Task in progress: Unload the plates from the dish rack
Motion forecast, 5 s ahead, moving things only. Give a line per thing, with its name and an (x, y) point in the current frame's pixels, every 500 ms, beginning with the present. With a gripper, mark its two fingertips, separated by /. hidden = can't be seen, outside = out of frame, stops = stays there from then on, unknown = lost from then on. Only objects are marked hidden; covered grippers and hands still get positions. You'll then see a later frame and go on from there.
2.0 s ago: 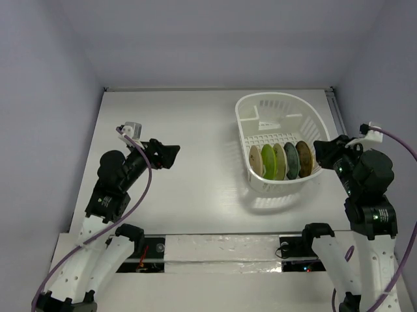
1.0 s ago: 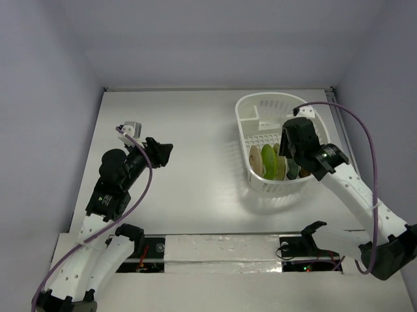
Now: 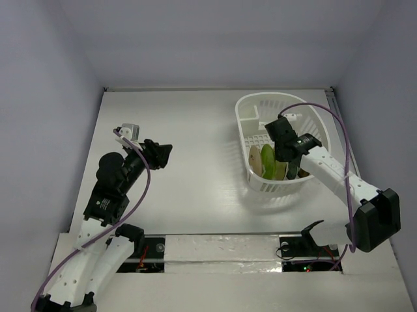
cream plate with black patch: (280, 162) (281, 153) (282, 142) (260, 143) (220, 154) (180, 165) stops
beige plate with small motifs: (256, 161) (256, 161) (256, 161) (256, 161) (256, 161) (256, 161) (256, 161) (256, 161) (257, 160) (258, 159) (259, 150)
left gripper: (170, 144)/(172, 146) (169, 145)/(171, 147) (168, 145)/(171, 147) (164, 144)/(167, 146) (159, 144)/(161, 145) (153, 143)/(156, 144) stops
right gripper: (276, 159)/(282, 160) (278, 152)/(282, 153) (279, 143)/(283, 144) (260, 145)/(263, 145) (227, 156)/(229, 154) (194, 166)/(194, 162) (218, 157)/(220, 152) (250, 163)/(259, 164) (255, 162)/(258, 162) (254, 158)/(257, 158) (257, 149)/(260, 149)

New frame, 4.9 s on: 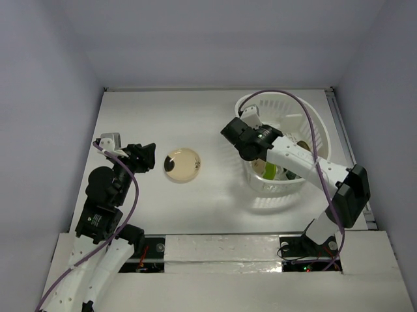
beige plate with small motifs: (258, 158) (263, 130) (199, 144) (182, 158) (180, 163) stops
lime green plate: (268, 162) (268, 162) (268, 162) (268, 162) (268, 162) (268, 162) (268, 162) (268, 162) (269, 159) (272, 141) (215, 137)
right gripper: (253, 155)/(257, 155) (265, 133)/(268, 132) (213, 144)/(212, 141) (197, 158)/(196, 154) (199, 164)/(193, 161) (238, 150)/(244, 151) (261, 159)/(271, 161) (266, 159)/(270, 159) (266, 155)/(270, 155) (270, 141)/(273, 141) (226, 138)/(226, 135)

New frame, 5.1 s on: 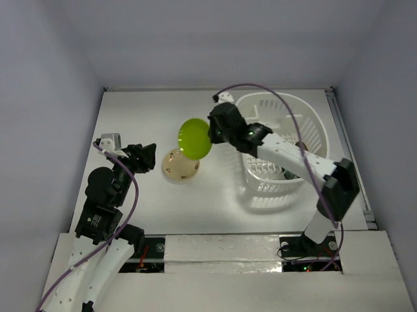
lime green plate: (195, 138) (178, 154) (180, 162) stops
blue patterned plate: (289, 161) (289, 161) (289, 161) (289, 161) (289, 161) (289, 161) (289, 161) (290, 160) (289, 153) (282, 134) (216, 124)
left gripper: (153, 144)/(156, 145) (153, 144)/(156, 145) (153, 144)/(156, 145) (152, 144)/(155, 145) (145, 144)/(152, 145) (140, 146)/(152, 147) stops
right gripper: (210, 138)/(209, 135) (194, 154)/(192, 151) (197, 162)/(194, 160) (214, 161)/(210, 161) (269, 154)/(276, 156) (278, 152)/(292, 153) (282, 151)/(292, 151) (287, 150)/(290, 150) (286, 144)/(289, 144) (279, 128)/(283, 128) (231, 129)/(230, 126)

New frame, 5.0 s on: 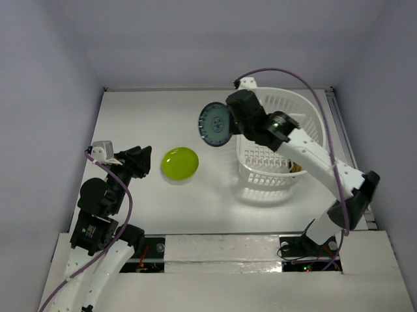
blue patterned plate: (216, 124) (176, 159) (179, 162) stops
yellow plate with brown rim: (296, 157) (296, 157) (296, 157) (296, 157) (296, 157) (296, 156) (296, 153) (293, 146) (281, 130) (231, 122) (175, 148)
white plastic dish rack: (280, 136) (280, 136) (280, 136) (280, 136) (280, 136) (279, 136) (278, 134) (275, 132) stops
right gripper: (231, 129)/(231, 125) (192, 159)/(190, 155) (196, 163)/(194, 160) (223, 150)/(222, 149) (285, 152)/(296, 154) (287, 153)/(301, 153) (292, 150)/(299, 150) (290, 142)/(294, 142) (281, 130)/(284, 129) (243, 128)/(243, 125) (192, 150)/(190, 146)

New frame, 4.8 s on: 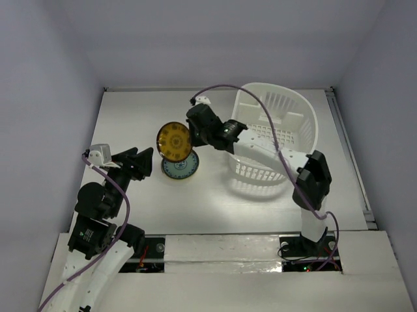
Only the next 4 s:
yellow plate with brown rim: (175, 142) (177, 160) (178, 166) (178, 166) (178, 166) (179, 163) (180, 159) stops
left gripper: (137, 148)/(152, 148) (137, 148)/(154, 148) (137, 148)/(154, 148) (143, 147)/(149, 147) (139, 146)/(149, 146) (138, 146)/(150, 146) (136, 147)/(152, 146) (132, 147)/(155, 146) (125, 147)/(149, 145)
right gripper: (192, 144)/(190, 140) (194, 161)/(191, 158) (199, 161)/(194, 159) (194, 162)/(190, 156) (176, 192)/(174, 189) (172, 193)/(171, 191) (175, 187)/(173, 184) (204, 173)/(197, 160) (281, 160)/(282, 137)

